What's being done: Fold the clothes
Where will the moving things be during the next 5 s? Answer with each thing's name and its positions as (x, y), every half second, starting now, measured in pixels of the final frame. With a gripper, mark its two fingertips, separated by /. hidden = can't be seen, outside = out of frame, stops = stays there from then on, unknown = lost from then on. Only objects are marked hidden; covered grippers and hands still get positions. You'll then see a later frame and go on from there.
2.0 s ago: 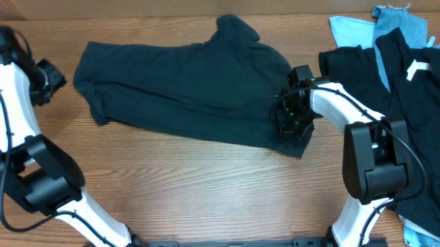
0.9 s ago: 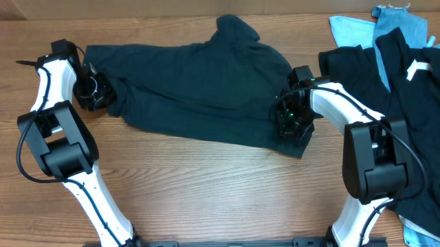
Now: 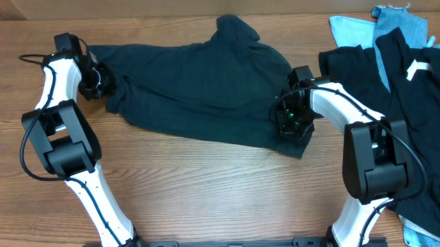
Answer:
dark teal T-shirt: (204, 90) (204, 90) (204, 90) (199, 92) (194, 94) (192, 95) stops
robot's left gripper: (111, 90)/(116, 86) (95, 97)/(95, 97) (105, 91)/(114, 81) (114, 83)/(114, 82) (62, 107)/(62, 107) (58, 119)/(61, 115) (118, 121)/(125, 120) (90, 138)/(97, 135) (75, 144)/(81, 139) (81, 138)/(93, 129) (81, 139)/(93, 130)

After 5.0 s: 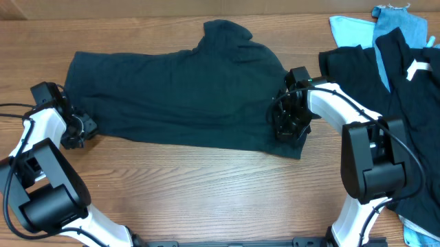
dark teal T-shirt: (190, 95) (188, 96) (188, 97) (187, 98) (187, 98) (187, 99) (188, 99) (188, 102) (192, 108) (194, 111) (194, 112)
robot's left gripper: (81, 139)/(93, 130) (50, 142)/(56, 138) (44, 150)/(55, 144) (48, 150)/(48, 150) (42, 150)/(64, 136) (78, 127)/(78, 127) (84, 101)/(86, 100) (97, 125)/(98, 125) (87, 164)/(89, 163) (87, 168)/(87, 168) (52, 108)/(86, 91)
robot's right gripper: (278, 138)/(280, 138) (279, 140)/(281, 140) (279, 140)/(281, 140) (279, 140)/(281, 140) (279, 140)/(281, 140) (279, 140)/(281, 140) (279, 139)/(281, 139) (279, 139)/(281, 139) (283, 146)/(286, 146) (290, 161)/(293, 161) (270, 86)/(300, 83)

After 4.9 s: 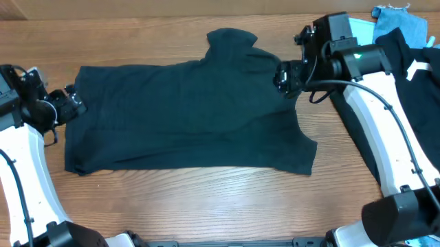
robot's left gripper: (52, 122)/(83, 102) (57, 75)/(85, 59) (70, 75)/(94, 63) (93, 73)/(94, 73) (95, 87)/(95, 87) stops
robot's right gripper: (275, 83)/(302, 82) (272, 95)/(300, 92) (273, 97)/(299, 95) (274, 92)/(297, 90) (256, 58)/(279, 52) (248, 53)/(271, 43) (253, 59)/(255, 57) (256, 58)/(264, 56) (253, 52)/(263, 49) (258, 51)/(262, 50) (257, 54)/(265, 52)

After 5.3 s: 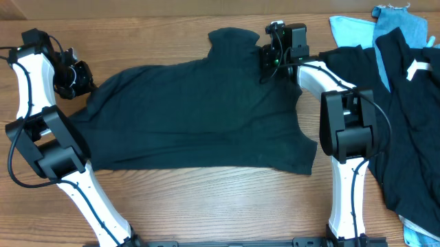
dark teal T-shirt: (197, 113) (195, 116) (196, 128) (197, 134) stops
robot's left gripper: (95, 88)/(96, 88) (69, 83)/(69, 83) (73, 96)/(73, 96) (84, 133)/(84, 132) (80, 134)/(80, 134) (78, 134)/(78, 133) (75, 134)/(77, 133) (68, 138)/(83, 130) stops
robot's right gripper: (261, 53)/(261, 53) (295, 49)/(295, 49) (305, 94)/(305, 94) (308, 108)/(309, 108) (307, 124)/(308, 125) (307, 135)/(307, 135) (304, 142)/(319, 145) (290, 119)/(299, 121) (290, 115)/(300, 116) (292, 117)/(300, 117) (291, 120)/(291, 120)

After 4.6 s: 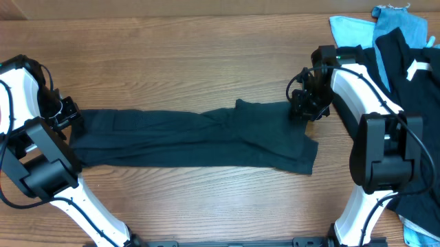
dark teal T-shirt: (197, 137) (197, 137) (196, 139) (196, 139) (196, 139) (196, 139) (187, 140) (137, 141) (131, 139) (154, 134) (170, 133)
robot's left gripper: (67, 139)/(84, 129) (67, 139)/(84, 129) (67, 139)/(84, 129) (68, 139)/(85, 129) (50, 130)/(82, 111) (65, 145)/(93, 127) (87, 139)/(88, 139) (19, 140)/(19, 140) (51, 101)/(52, 101) (122, 92)/(122, 92) (157, 100)/(157, 100)
robot's right gripper: (290, 118)/(298, 119) (293, 117)/(293, 117) (297, 133)/(299, 133) (294, 136)/(311, 138) (289, 139)/(304, 141) (289, 140)/(305, 142) (291, 140)/(304, 142) (299, 107)/(311, 109) stops

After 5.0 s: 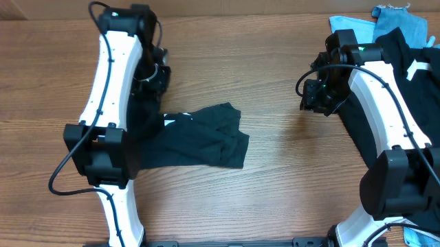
dark teal T-shirt: (170, 133) (172, 135) (173, 137) (173, 137) (173, 137) (173, 137) (174, 137) (174, 137) (182, 135) (213, 130) (213, 130)
robot's left gripper: (157, 100)/(157, 100) (171, 117)/(185, 119) (109, 114)/(118, 112) (140, 132)/(141, 132) (152, 148)/(166, 148) (170, 145)/(186, 144) (156, 116)/(177, 118) (135, 121)/(160, 121) (135, 122)/(160, 122) (127, 122)/(153, 122) (114, 124)/(143, 120)
robot's right gripper: (301, 109)/(313, 111) (301, 109)/(313, 111) (301, 110)/(314, 112) (301, 111)/(314, 112) (297, 113)/(313, 115) (267, 124)/(282, 130) (244, 140)/(261, 143) (229, 133)/(246, 137) (225, 136)/(231, 137) (284, 107)/(285, 107) (211, 120)/(212, 120)

